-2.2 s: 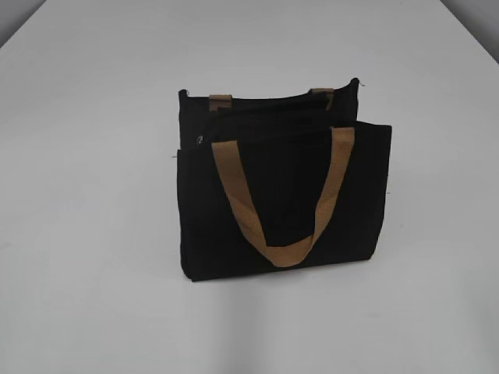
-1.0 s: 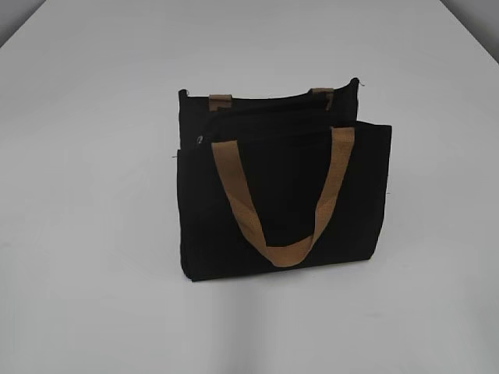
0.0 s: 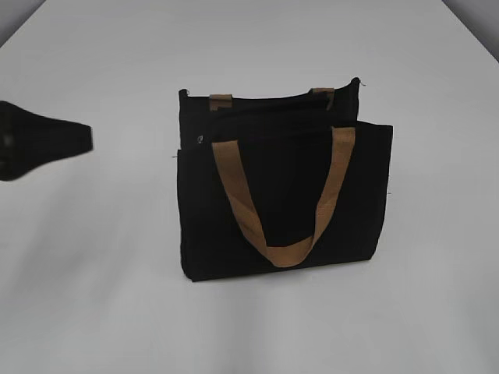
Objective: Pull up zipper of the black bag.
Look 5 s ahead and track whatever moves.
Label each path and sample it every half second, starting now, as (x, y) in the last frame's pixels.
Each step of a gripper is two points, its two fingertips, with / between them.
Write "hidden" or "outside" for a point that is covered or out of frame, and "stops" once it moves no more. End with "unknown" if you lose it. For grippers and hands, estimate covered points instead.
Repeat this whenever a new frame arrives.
robot's left gripper: (60, 136)/(85, 137) (140, 207)/(159, 223) (175, 189)/(190, 204) (187, 199)/(188, 199) (164, 162)/(164, 162) (172, 182)/(188, 193) (202, 183)/(205, 187) (188, 172)/(188, 172) (165, 141)/(165, 142) (150, 119)/(150, 119) (152, 85)/(152, 85)
robot's right gripper: outside outside outside (472, 239)/outside (317, 148)/(344, 112) (280, 124)/(307, 87) (280, 124)/(306, 87) (279, 114)/(304, 79) (223, 132)/(239, 102) (203, 136)/(220, 109) (186, 103)/(198, 85)

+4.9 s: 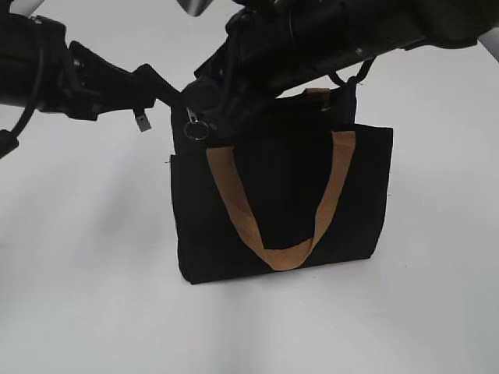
black tote bag with brown handles: (278, 186) (269, 185) (268, 185) (270, 183) (279, 176) (283, 175) (284, 172) (282, 175) (270, 183) (274, 191) (274, 192)
robot's left gripper: (151, 91)/(152, 92) (154, 76)/(154, 76) (155, 73)/(155, 73) (148, 78)/(148, 78) (149, 82)/(149, 82) (149, 79)/(149, 79) (149, 79)/(149, 79) (147, 75)/(147, 75) (121, 61)/(121, 61) (159, 96)/(159, 96) (131, 175)/(132, 175)
robot's right gripper: (188, 99)/(200, 81) (188, 129)/(198, 111) (197, 129)/(202, 120) (204, 116)/(205, 115) (252, 99)/(253, 99) (258, 93)/(258, 93) (265, 87)/(265, 87) (315, 75)/(315, 75) (370, 70)/(370, 70) (248, 70)/(260, 60) (217, 105)/(231, 89)

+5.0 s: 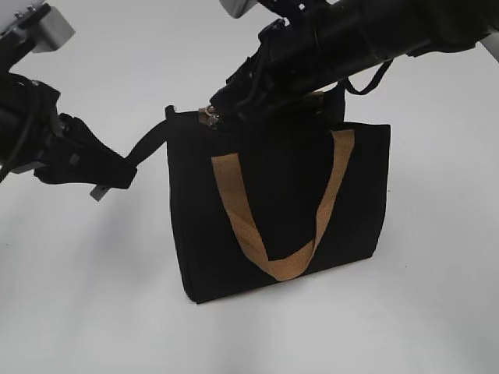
robot's left gripper: (131, 175)/(132, 175) (120, 191)/(120, 192) (118, 192)/(118, 192) (114, 184)/(114, 184) (107, 171)/(107, 171) (109, 164)/(110, 165) (32, 156)/(52, 162) outside outside stops
robot's right gripper: (217, 105)/(231, 89) (196, 107)/(209, 93) (217, 123)/(225, 115) (232, 99)/(232, 99) (318, 85)/(318, 85) (371, 98)/(376, 97) (447, 139)/(484, 131) outside outside stops

